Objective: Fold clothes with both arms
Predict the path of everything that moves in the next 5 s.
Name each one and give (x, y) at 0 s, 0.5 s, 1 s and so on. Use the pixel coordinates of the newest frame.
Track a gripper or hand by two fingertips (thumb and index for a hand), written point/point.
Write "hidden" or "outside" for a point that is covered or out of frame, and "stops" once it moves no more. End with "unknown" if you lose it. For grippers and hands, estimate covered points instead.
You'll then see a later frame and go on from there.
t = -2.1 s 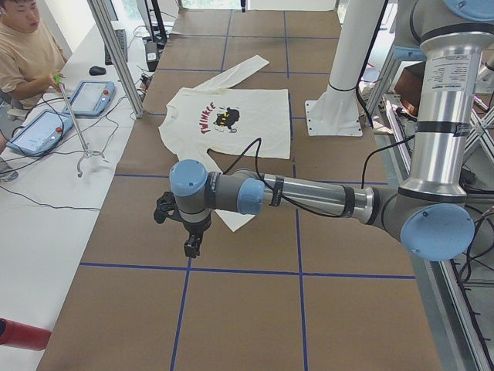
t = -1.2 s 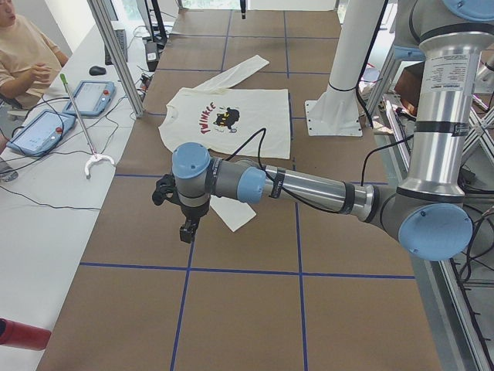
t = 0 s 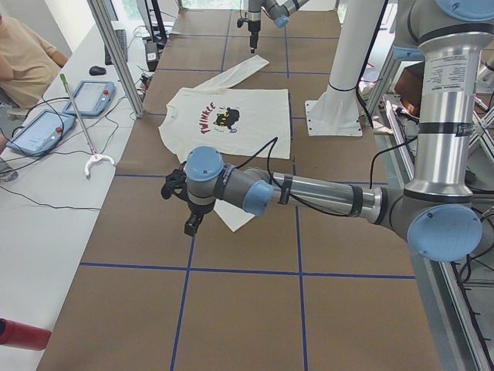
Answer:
hand on the right: outside outside outside (50, 60)/(49, 65) (50, 59)/(48, 64) (46, 57)/(44, 63) (43, 56)/(40, 62) stops
robot's left gripper: (194, 231)/(206, 208) (194, 230)/(206, 207) (193, 230)/(206, 207) (193, 230)/(206, 207) (193, 231)/(206, 208) (193, 230)/(206, 207) (192, 228)/(205, 205) (192, 226)/(205, 203) (192, 225)/(206, 202) (192, 223)/(206, 201) (202, 213)/(213, 191)
robot's right gripper: (252, 54)/(255, 50) (256, 57)/(259, 52) (258, 58)/(260, 55) (256, 58)/(258, 55) (255, 58)/(257, 55) (256, 57)/(256, 57) (247, 58)/(247, 58) (224, 65)/(224, 65) (208, 103)/(208, 103) (210, 127)/(210, 126) (209, 134)/(215, 130)

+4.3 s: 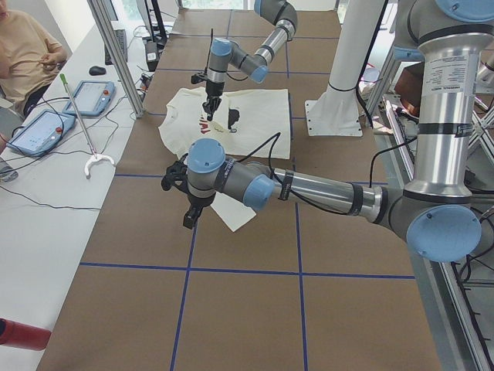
cream long-sleeve shirt: (222, 132) (222, 132) (222, 132) (222, 132) (222, 132) (222, 132) (222, 132) (222, 130) (222, 128) (224, 125) (225, 121)
robot's left gripper: (192, 224)/(206, 201) (195, 220)/(208, 198) (212, 213)/(220, 191) (227, 226)/(231, 205) (234, 233)/(236, 215) (236, 234)/(239, 219) (235, 226)/(236, 220) (234, 205)/(234, 204) (216, 139)/(216, 139) (214, 86)/(214, 85) (226, 73)/(226, 71)
robot's right gripper: (209, 120)/(209, 120) (211, 133)/(213, 132) (207, 119)/(216, 115) (215, 78)/(223, 77) (219, 63)/(226, 62) (220, 63)/(227, 61) (220, 62)/(227, 61) (221, 62)/(228, 60) (224, 52)/(230, 50) (227, 34)/(232, 32) (229, 32)/(233, 29)

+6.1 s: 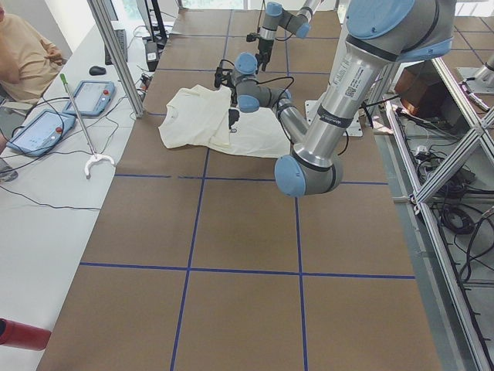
cream long-sleeve shirt: (225, 121) (225, 121) (225, 121) (225, 121) (225, 121) (225, 120) (226, 120) (226, 120) (226, 120) (228, 118) (234, 114)
robot's left gripper: (232, 104)/(234, 90) (231, 113)/(233, 98) (231, 114)/(233, 98) (231, 114)/(233, 99) (245, 130)/(244, 115) (277, 152)/(273, 139) (291, 158)/(287, 148) (292, 160)/(288, 150) (290, 160)/(288, 154) (288, 154)/(288, 153) (291, 142)/(291, 141)
robot's right gripper: (255, 75)/(262, 72) (279, 90)/(286, 85) (284, 94)/(289, 89) (286, 92)/(287, 91) (286, 89)/(286, 89) (286, 87)/(286, 87) (286, 87)/(286, 87) (286, 87)/(286, 87) (286, 87)/(286, 87) (286, 87)/(286, 87) (290, 78)/(290, 78)

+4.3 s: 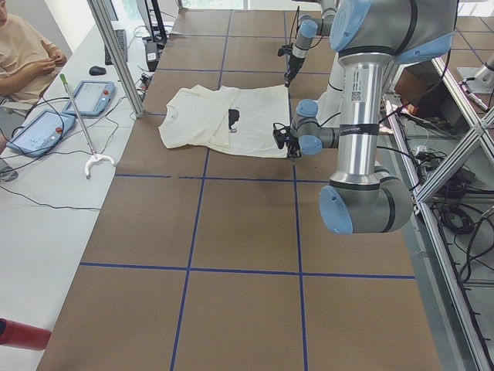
cream long-sleeve shirt: (226, 120) (232, 116) (237, 112) (233, 112) (223, 113) (215, 113) stops
robot's left gripper: (289, 157)/(288, 155) (289, 148)/(289, 148) (300, 131)/(300, 131) (289, 119)/(289, 118) (247, 117)/(247, 117) (216, 122)/(216, 122) (194, 132)/(194, 132) (187, 135)/(187, 134) (180, 132)/(180, 125) (185, 121)/(185, 112) (186, 123)/(186, 114)
robot's right gripper: (286, 87)/(286, 87) (287, 83)/(287, 83) (296, 72)/(296, 72) (280, 64)/(280, 64) (239, 67)/(239, 67) (211, 71)/(211, 70) (198, 77)/(198, 76) (197, 81)/(197, 80) (198, 79)/(202, 76) (228, 79)/(233, 76) (239, 84)/(243, 80)

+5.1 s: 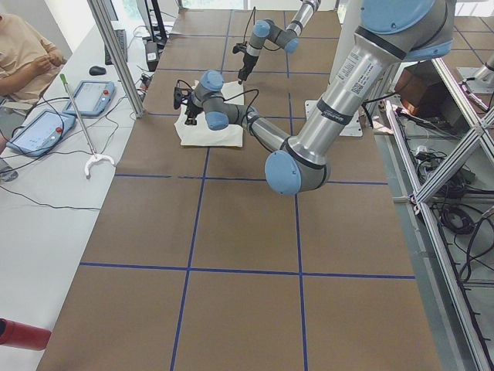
cream long-sleeve shirt: (211, 114) (212, 113) (220, 109) (244, 102) (252, 101) (256, 101) (256, 101) (256, 101) (248, 104) (235, 110) (222, 115)
robot's left gripper: (186, 124)/(187, 115) (187, 127)/(187, 118) (187, 125)/(187, 116) (192, 118)/(192, 106) (222, 122)/(219, 105) (250, 131)/(244, 118) (252, 136)/(246, 126) (250, 137)/(246, 130) (226, 132)/(226, 132) (186, 121)/(186, 121) (183, 116)/(181, 109)
robot's right gripper: (239, 85)/(244, 81) (240, 84)/(241, 83) (250, 74)/(250, 74) (284, 73)/(284, 73) (306, 79)/(307, 78) (287, 69)/(292, 67) (277, 66)/(285, 63) (276, 66)/(284, 63) (275, 65)/(282, 63) (273, 65)/(281, 63) (268, 75)/(276, 72)

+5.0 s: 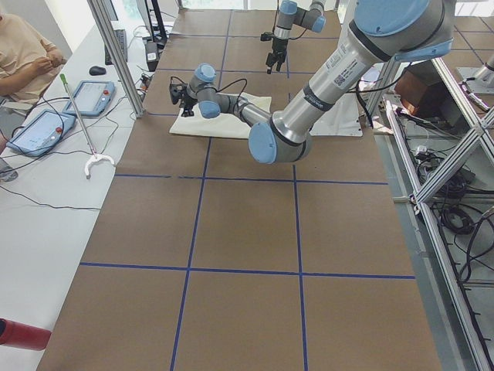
robot's left gripper: (182, 116)/(181, 109) (195, 121)/(193, 112) (196, 122)/(194, 112) (196, 121)/(194, 112) (196, 120)/(194, 110) (201, 118)/(199, 108) (239, 119)/(236, 110) (265, 132)/(260, 122) (271, 135)/(266, 125) (271, 137)/(266, 129) (271, 134)/(270, 134)
robot's right gripper: (268, 75)/(277, 72) (261, 93)/(269, 88) (258, 101)/(266, 95) (259, 104)/(266, 99) (261, 103)/(264, 102) (262, 99)/(262, 99) (264, 93)/(265, 93) stops

